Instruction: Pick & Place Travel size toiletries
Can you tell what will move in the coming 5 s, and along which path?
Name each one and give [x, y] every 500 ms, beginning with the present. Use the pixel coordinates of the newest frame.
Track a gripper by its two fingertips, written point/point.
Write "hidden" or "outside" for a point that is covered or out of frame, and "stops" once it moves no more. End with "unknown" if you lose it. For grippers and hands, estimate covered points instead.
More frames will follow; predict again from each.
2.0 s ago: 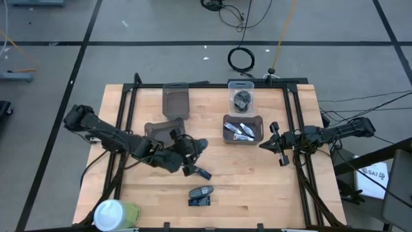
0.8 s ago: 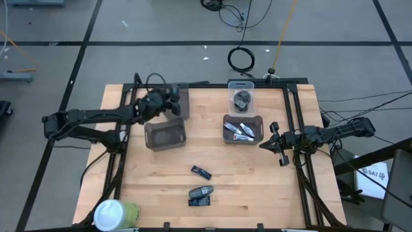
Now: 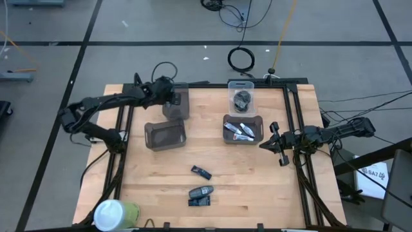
robot's left gripper: [168, 96]/[175, 97] [173, 100]/[180, 101] [174, 100]/[181, 101] [174, 99]/[183, 101] [187, 100]/[195, 105] [199, 125]/[203, 136] [203, 168]/[204, 181] [198, 182]/[199, 195] [199, 179]/[201, 192] [201, 182]/[202, 195] [195, 180]/[197, 192]

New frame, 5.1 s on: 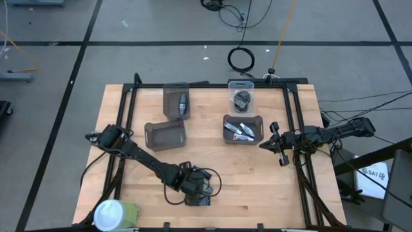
grey roll-on deodorant: [201, 191] [203, 191] [203, 191] [203, 191] [205, 191] [205, 187] [196, 171] [186, 154] [176, 134] [170, 110] [173, 97]
robot's left gripper: [195, 178]/[197, 190] [205, 180]/[205, 192] [206, 182]/[205, 194] [207, 182]/[206, 193] [207, 183]/[207, 192] [210, 183]/[209, 193] [210, 177]/[210, 186] [194, 149]/[195, 159] [180, 132]/[183, 139] [173, 109]/[179, 112] [173, 91]/[180, 92]

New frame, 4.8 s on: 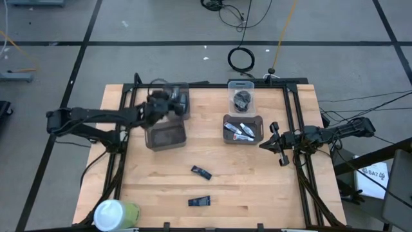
grey roll-on deodorant: [173, 97] hidden hidden [177, 106] hidden hidden [177, 106] stops
robot's left gripper: [173, 95]/[180, 97] [173, 95]/[180, 95] [173, 97]/[182, 98] [182, 98]/[191, 101] [197, 103]/[203, 109] [207, 125]/[208, 134] [208, 149]/[206, 153] [195, 155]/[195, 155] [175, 147]/[175, 147] [177, 159]/[177, 160] [203, 170]/[203, 173]

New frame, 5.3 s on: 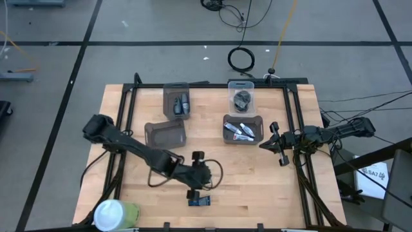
robot's left gripper: [211, 173]/[210, 182] [204, 169]/[203, 178] [204, 168]/[202, 177] [204, 169]/[202, 178] [204, 170]/[202, 178] [203, 174]/[203, 175] [203, 174]/[203, 175] [203, 174]/[203, 176] [205, 173]/[204, 175] [209, 164]/[209, 166] [199, 158]/[199, 159]

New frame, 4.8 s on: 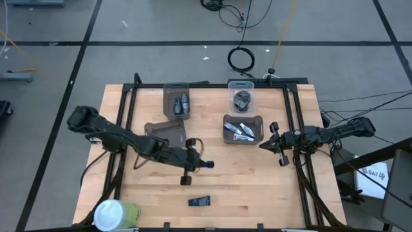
dark blue tube: [203, 164] [179, 145] [162, 132] [158, 131] hidden hidden hidden hidden [176, 135] hidden [176, 135]
robot's left gripper: [207, 165]/[207, 166] [184, 145]/[184, 145] [162, 129]/[163, 130] [161, 132]/[161, 132] [163, 134]/[163, 135] [167, 134]/[168, 135] [167, 133]/[168, 135] [167, 134]/[168, 136] [167, 133]/[170, 138] [180, 137]/[182, 142] [202, 172]/[201, 178]

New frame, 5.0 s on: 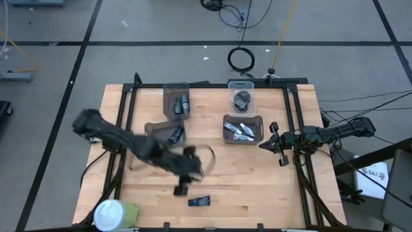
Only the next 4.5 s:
dark blue tube: [200, 201] [200, 201] hidden hidden hidden hidden hidden hidden [190, 140] [173, 130]
robot's left gripper: [202, 172]/[201, 178] [196, 194]/[196, 198] [195, 198]/[195, 203] [198, 196]/[199, 209] [199, 193]/[199, 204] [202, 191]/[202, 198] [205, 190]/[205, 193] [206, 167]/[206, 169] [191, 138]/[192, 139] [166, 130]/[167, 131]

